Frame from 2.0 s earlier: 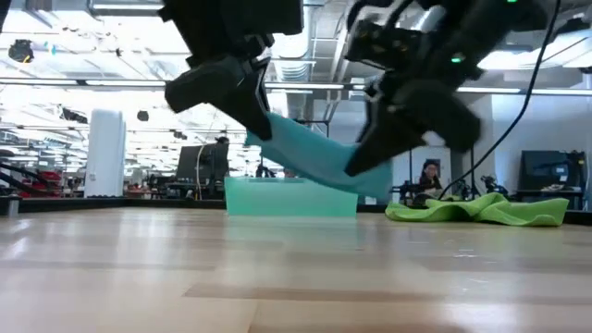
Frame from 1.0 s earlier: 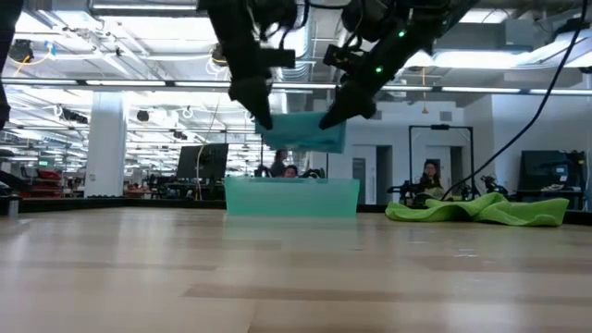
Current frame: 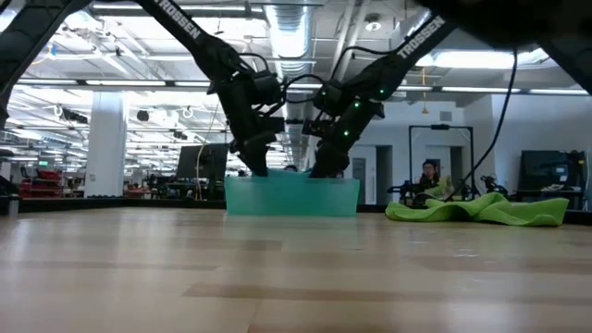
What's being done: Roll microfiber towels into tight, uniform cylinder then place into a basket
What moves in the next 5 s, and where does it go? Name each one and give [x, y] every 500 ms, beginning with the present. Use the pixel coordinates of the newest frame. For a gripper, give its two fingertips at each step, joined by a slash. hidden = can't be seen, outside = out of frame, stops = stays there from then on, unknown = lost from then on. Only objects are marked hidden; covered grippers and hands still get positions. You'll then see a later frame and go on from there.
blue microfiber towel: [291, 185] [292, 195] [292, 197] [292, 197] [296, 195] stops
left gripper: [263, 183]/[267, 181] [266, 197]/[271, 195] [269, 201]/[274, 199] [269, 202]/[275, 200] [262, 203]/[259, 199] [268, 198]/[261, 194] [273, 183]/[266, 180] [276, 171]/[270, 169] [278, 163]/[273, 162] [296, 144]/[292, 142] [353, 110]/[355, 104]
right gripper: [312, 186]/[308, 183] [319, 197]/[314, 195] [327, 202]/[322, 200] [330, 203]/[325, 202] [340, 205]/[334, 203] [342, 205]/[336, 202] [345, 199]/[339, 196] [351, 179]/[345, 176] [357, 151]/[353, 148] [410, 144]/[405, 141] [432, 124]/[427, 120]

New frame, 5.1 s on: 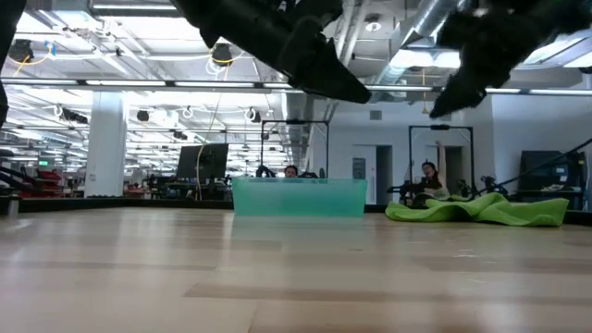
green microfiber towel: [477, 211] [477, 211] [477, 211] [477, 211] [477, 211] [477, 211] [477, 213] [469, 217] [429, 221] [373, 222] [328, 221]
left gripper: [366, 103]/[370, 95] [387, 151]/[392, 145] [408, 199]/[414, 195] [407, 215]/[413, 211] [401, 222]/[406, 218] [395, 222]/[401, 219] [380, 224]/[386, 221] [339, 221]/[345, 218] [249, 202]/[256, 200] [154, 172]/[161, 168] [103, 148]/[114, 144]
right gripper: [435, 118]/[429, 115] [434, 105]/[429, 100] [434, 92]/[428, 86] [434, 89]/[429, 84] [435, 90]/[429, 85] [435, 90]/[430, 85] [437, 92]/[431, 87] [439, 89]/[434, 85] [442, 77]/[436, 72] [434, 61]/[428, 56] [435, 25]/[428, 17]

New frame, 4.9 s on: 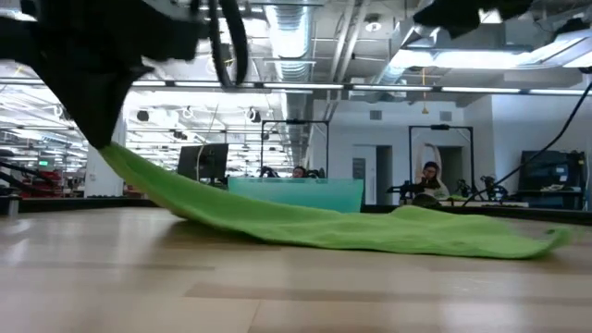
green microfiber towel: [327, 220] [331, 223] [339, 222] [341, 222] [342, 222] [342, 218] [344, 188] [354, 128] [351, 104] [339, 112] [333, 124]
left gripper: [98, 149]/[108, 145] [123, 144]/[135, 142] [166, 142]/[177, 138] [184, 144]/[195, 139] [186, 144]/[197, 140] [165, 153]/[176, 149] [153, 129]/[163, 125] [196, 39]/[204, 36] [221, 7]/[228, 6] [228, 23]/[235, 20] [214, 30]/[221, 27]
right gripper: [421, 26]/[413, 19] [491, 20]/[485, 11] [536, 93]/[570, 80] [523, 192]/[589, 196] [522, 242]/[586, 260] [534, 215]/[559, 227] [539, 164]/[549, 167] outside outside outside [465, 15]/[460, 9]

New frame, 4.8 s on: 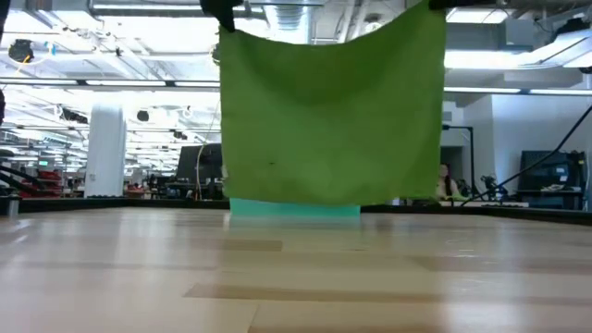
green microfiber towel: [331, 118] [336, 132] [329, 162] [323, 192] [318, 207] [316, 209] [315, 209] [315, 210] [321, 217] [326, 223] [327, 225]
left gripper: [228, 32]/[234, 30] [193, 26]/[200, 22] [127, 59]/[136, 55] [136, 98]/[145, 94] [159, 129]/[168, 125] [164, 137]/[172, 133] [165, 140]/[173, 136] [168, 142]/[176, 138] [181, 141]/[189, 136] [194, 139]/[202, 135] [218, 126]/[228, 121]
right gripper: [434, 10]/[429, 6] [511, 23]/[505, 15] [569, 60]/[561, 52] [526, 131]/[519, 123] [487, 183]/[481, 176] [477, 195]/[471, 189] [472, 199]/[466, 193] [469, 203]/[462, 197] [473, 207]/[466, 202] [477, 211]/[469, 206] [477, 178]/[471, 174]

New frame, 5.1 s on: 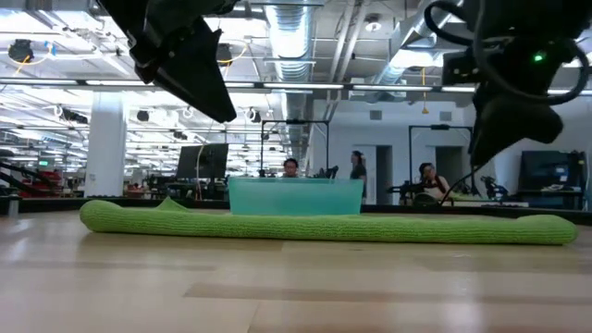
green microfiber towel: [327, 225] [327, 225] [327, 225] [327, 225] [327, 225] [327, 225] [327, 225] [310, 224] [306, 224] [306, 224] [299, 226]
left gripper: [223, 123]/[234, 117] [222, 128]/[235, 121] [233, 213]/[240, 209] [241, 216]/[248, 213] [253, 207]/[260, 204] [265, 199]/[271, 195] [213, 211]/[221, 209] [198, 212]/[206, 210] [300, 169]/[307, 165] [339, 200]/[347, 197] [311, 208]/[319, 204]
right gripper: [476, 169]/[471, 166] [523, 158]/[515, 151] [491, 120]/[483, 116] [480, 128]/[472, 122] [479, 127]/[471, 122] [478, 127]/[470, 122] [478, 127]/[470, 122] stops

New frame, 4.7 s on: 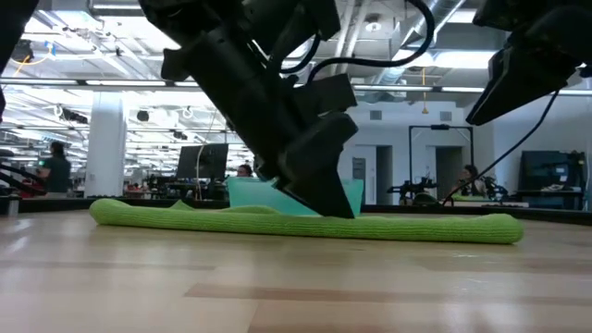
green microfiber towel: [306, 224] [295, 227] [286, 230] [295, 231] [337, 237] [373, 241] [380, 242] [382, 247] [360, 253] [324, 256] [324, 256]
left gripper: [346, 221]/[354, 218] [288, 198]/[296, 195] [229, 184]/[237, 181] [189, 203]/[196, 201] [241, 208]/[249, 205] [313, 182]/[321, 178] [356, 194]/[363, 188] [345, 225]/[358, 220] [291, 231]/[309, 228] [208, 206]/[229, 200] [145, 169]/[162, 161]

